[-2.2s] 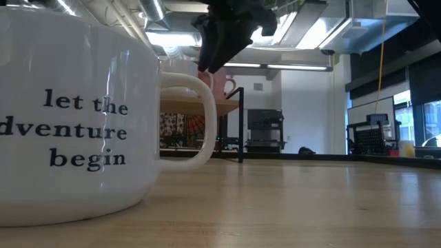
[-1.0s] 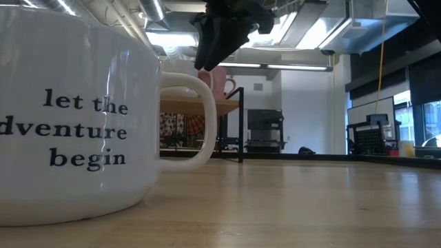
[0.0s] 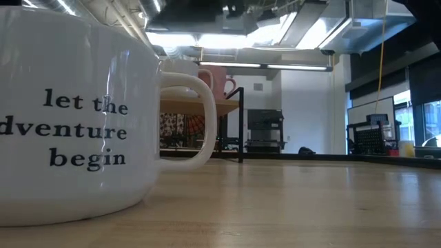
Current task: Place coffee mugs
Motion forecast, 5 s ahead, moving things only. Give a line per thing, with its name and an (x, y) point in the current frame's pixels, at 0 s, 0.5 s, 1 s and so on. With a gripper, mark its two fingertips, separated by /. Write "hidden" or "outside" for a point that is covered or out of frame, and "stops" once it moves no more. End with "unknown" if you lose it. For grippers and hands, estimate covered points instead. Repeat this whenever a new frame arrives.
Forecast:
lavender mug: hidden (84, 10) (92, 12) (105, 15) (114, 17) (116, 18) (113, 20) (101, 26) (100, 29) (113, 30) hidden
robot's left gripper: outside outside outside outside outside (86, 1)/(84, 1) outside outside outside outside outside
robot's right gripper: (163, 24)/(154, 25) outside (137, 6)/(125, 5) (140, 6)/(128, 4) (148, 11)/(136, 11) (140, 24)/(138, 24) (139, 23)/(137, 23) (133, 46)/(133, 46) (124, 19)/(125, 19) (138, 32)/(139, 32) (137, 46)/(138, 46)

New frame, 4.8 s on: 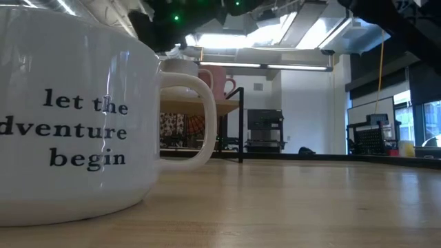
robot's left gripper: outside outside outside outside outside outside outside (93, 51)/(93, 51) (106, 57)/(106, 57) (117, 58)/(117, 58) (123, 66)/(123, 66)
robot's right gripper: (134, 50)/(135, 50) (135, 55)/(136, 55) (134, 61)/(137, 61) (130, 59)/(137, 60) (125, 31)/(135, 32) (102, 37)/(102, 37) (153, 0)/(153, 0) outside outside stops

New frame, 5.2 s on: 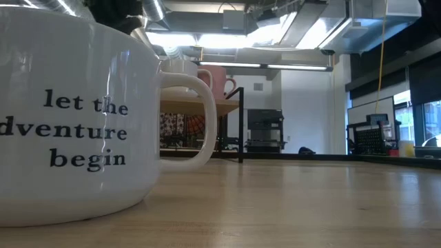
white mug with 'let the adventure begin' text: (76, 117) (76, 117) (76, 117) (76, 117) (76, 117) (74, 116) (70, 114) (67, 89) (92, 52) (117, 34) (119, 27)
robot's left gripper: (129, 66)/(129, 66) outside outside outside outside outside outside outside outside (107, 7)/outside (106, 9)/outside
robot's right gripper: outside outside outside/(183, 4) (216, 22)/(194, 37) (202, 95)/(183, 99) (182, 121)/(177, 120) (165, 116)/(164, 117) (146, 93)/(146, 94) (153, 57)/(153, 58) (161, 26)/(161, 28) (161, 23)/(161, 25)

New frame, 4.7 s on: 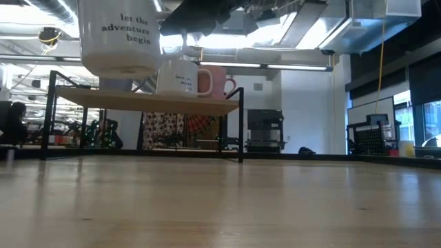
white mug with 'let the adventure begin' text: (123, 32) (116, 23) (120, 23) (121, 31) (117, 37) (114, 56) (114, 67) (119, 68) (118, 69) stops
robot's left gripper: (109, 13)/(87, 4) (104, 11)/(83, 0) outside outside outside outside outside outside outside outside outside
robot's right gripper: (162, 24)/(162, 26) (158, 19)/(158, 21) (152, 12)/(153, 14) (153, 22)/(154, 23) (136, 24)/(138, 25) (135, 44)/(137, 45) (134, 56)/(136, 56) (135, 57)/(140, 59) (131, 51)/(139, 55) outside outside

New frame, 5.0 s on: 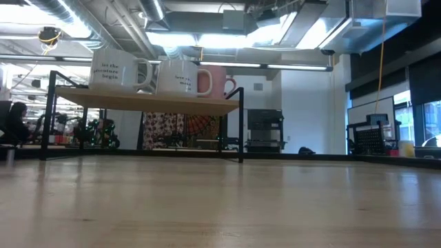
robot's left gripper: outside outside (106, 7)/outside (101, 48)/(93, 33) (83, 41)/(67, 24) (98, 52)/(86, 38) (100, 56)/(90, 41) stops
robot's right gripper: outside outside (346, 39)/(342, 42) (337, 54)/(335, 57) (338, 72)/(334, 73) (338, 72)/(334, 71) (349, 66)/(340, 65) stops

